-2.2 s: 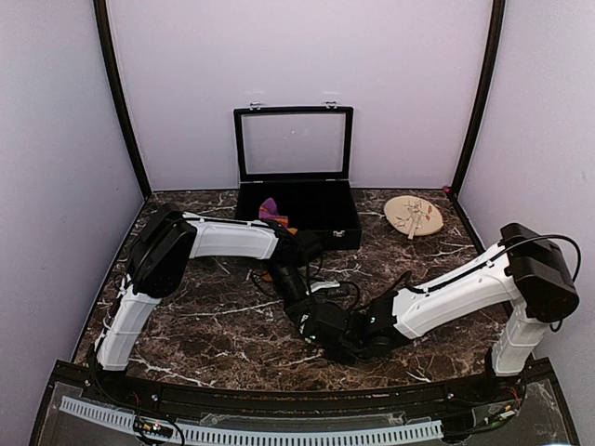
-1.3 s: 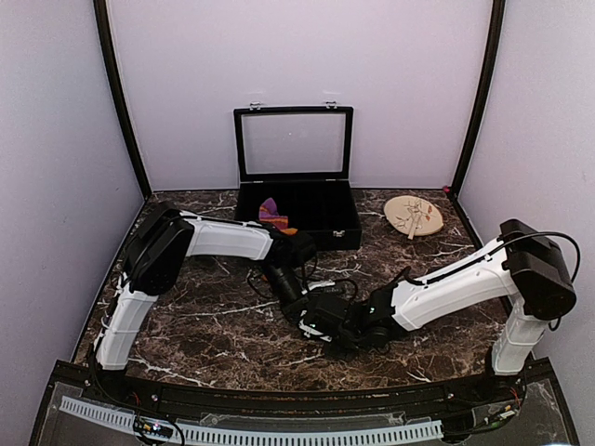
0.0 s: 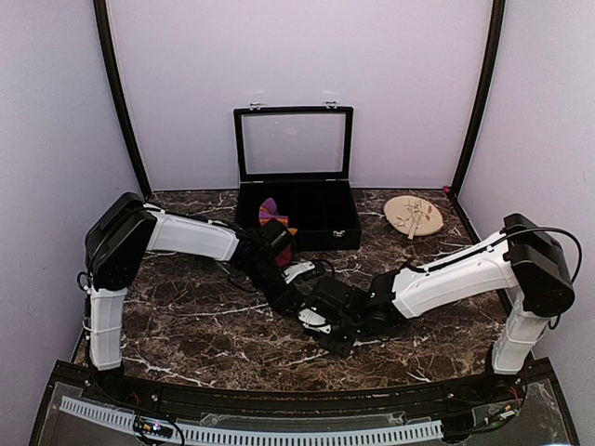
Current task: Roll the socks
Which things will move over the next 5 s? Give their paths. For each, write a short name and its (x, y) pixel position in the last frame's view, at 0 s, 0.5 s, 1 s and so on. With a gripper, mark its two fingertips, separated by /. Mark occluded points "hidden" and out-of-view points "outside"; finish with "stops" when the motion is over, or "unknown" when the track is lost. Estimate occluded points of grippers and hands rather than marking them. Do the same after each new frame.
robot's left gripper: (300, 312)/(305, 318) (292, 305)/(298, 312) (284, 285)/(291, 294) (300, 294)/(305, 311) (304, 306)/(307, 326) (309, 320)/(309, 341) (309, 320)/(309, 340) (316, 322)/(315, 338) (317, 334)/(317, 336) stops

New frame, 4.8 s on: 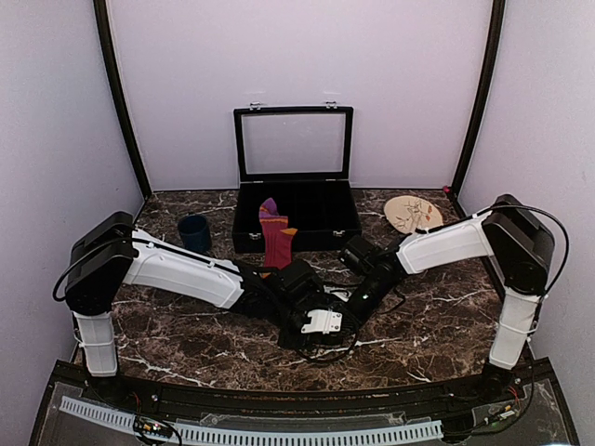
black sock with white stripes: (323, 324) (323, 324) (321, 324) (317, 324) (313, 323) (312, 323) (311, 326) (310, 327) hidden hidden hidden
robot's left gripper: (317, 338)/(317, 340) (315, 334)/(315, 336) (312, 332)/(312, 334) (307, 334)/(307, 335) (305, 335)/(305, 336) (305, 336)/(305, 337) (303, 338)/(303, 339) (302, 339)/(302, 340) (300, 341)/(301, 342) stops
robot's right gripper: (328, 340)/(333, 337) (332, 335)/(338, 331) (339, 325)/(346, 322) (347, 305)/(355, 301) (355, 294)/(364, 287) (349, 305)/(357, 295) (339, 327)/(346, 315) (326, 339)/(332, 325) (319, 348)/(324, 330) (315, 350)/(319, 330) (313, 350)/(316, 332)

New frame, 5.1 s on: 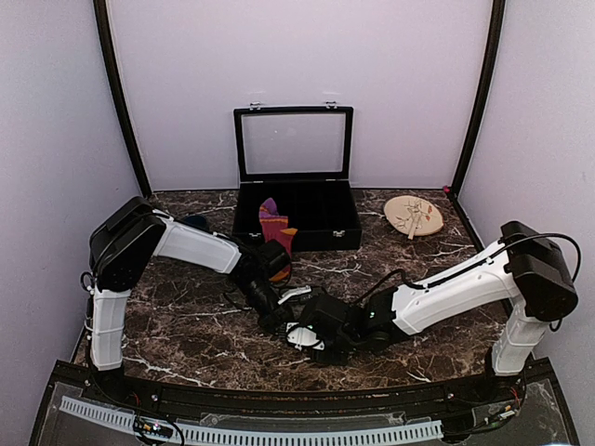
robot's left gripper: (297, 343)/(298, 344) (297, 343)/(297, 344) (297, 343)/(297, 344) (297, 344)/(297, 344) (296, 343)/(296, 344) (294, 333)/(295, 337) (290, 325)/(292, 328) (285, 316)/(288, 321) (268, 301)/(274, 307) (271, 290)/(277, 300) (287, 313)/(291, 329)
robot's right gripper: (313, 350)/(316, 333) (312, 351)/(316, 326) (309, 347)/(312, 326) (310, 344)/(312, 334) (311, 341)/(311, 340) (310, 340)/(311, 339) (311, 339)/(311, 338) (313, 338)/(314, 337) (313, 338)/(313, 338) stops

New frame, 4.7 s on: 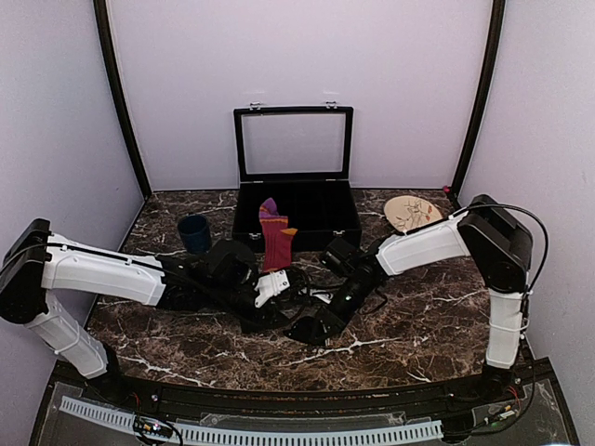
robot's left gripper: (282, 306)/(287, 320) (292, 320)/(294, 338) (299, 327)/(300, 345) (302, 326)/(301, 344) (306, 330)/(305, 343) (306, 337)/(305, 341) (306, 339)/(306, 343) (302, 338)/(302, 341) stops
robot's right gripper: (313, 341)/(313, 341) (312, 342)/(312, 342) (312, 343)/(313, 343) (313, 343)/(313, 343) (314, 344)/(314, 343) (314, 343)/(315, 342) (315, 341)/(319, 339) (324, 336)/(329, 334) (329, 326)/(336, 324) (343, 308)/(351, 304) (351, 301)/(359, 296)

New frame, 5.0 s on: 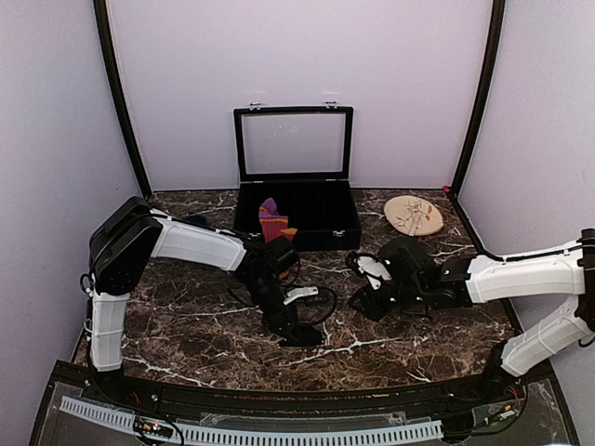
black sock with white stripes: (302, 335) (301, 335) (299, 335) (298, 335) (296, 335) (295, 335) (294, 335) (292, 333) stops
robot's left gripper: (300, 341)/(300, 342) (299, 340)/(299, 341) (298, 339)/(299, 340) (297, 339)/(297, 340) (296, 339)/(297, 340) (296, 339)/(296, 340) (295, 339)/(296, 340) (294, 336)/(296, 338) (281, 318)/(284, 323) (271, 306)/(275, 312) (251, 283)/(260, 291)
robot's right gripper: (350, 303)/(358, 297) (339, 326)/(347, 315) (311, 344)/(318, 328) (308, 349)/(313, 331) (305, 347)/(309, 330) (305, 345)/(308, 331) (305, 339)/(306, 336) (305, 338)/(305, 336) (302, 334)/(302, 333) stops

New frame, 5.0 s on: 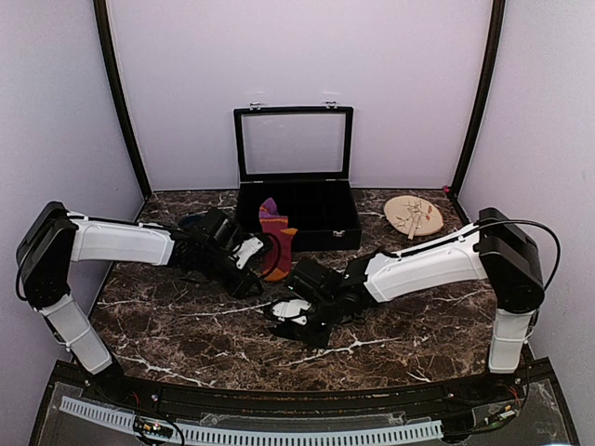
robot's left gripper: (253, 283)/(262, 292) (230, 255)/(243, 265) (254, 278)/(264, 296) (274, 306)/(278, 330) (280, 315)/(280, 337) (285, 321)/(284, 341) (290, 321)/(290, 342) (294, 324)/(293, 340) (299, 326)/(298, 339) (299, 331)/(299, 338) (300, 331)/(300, 336)

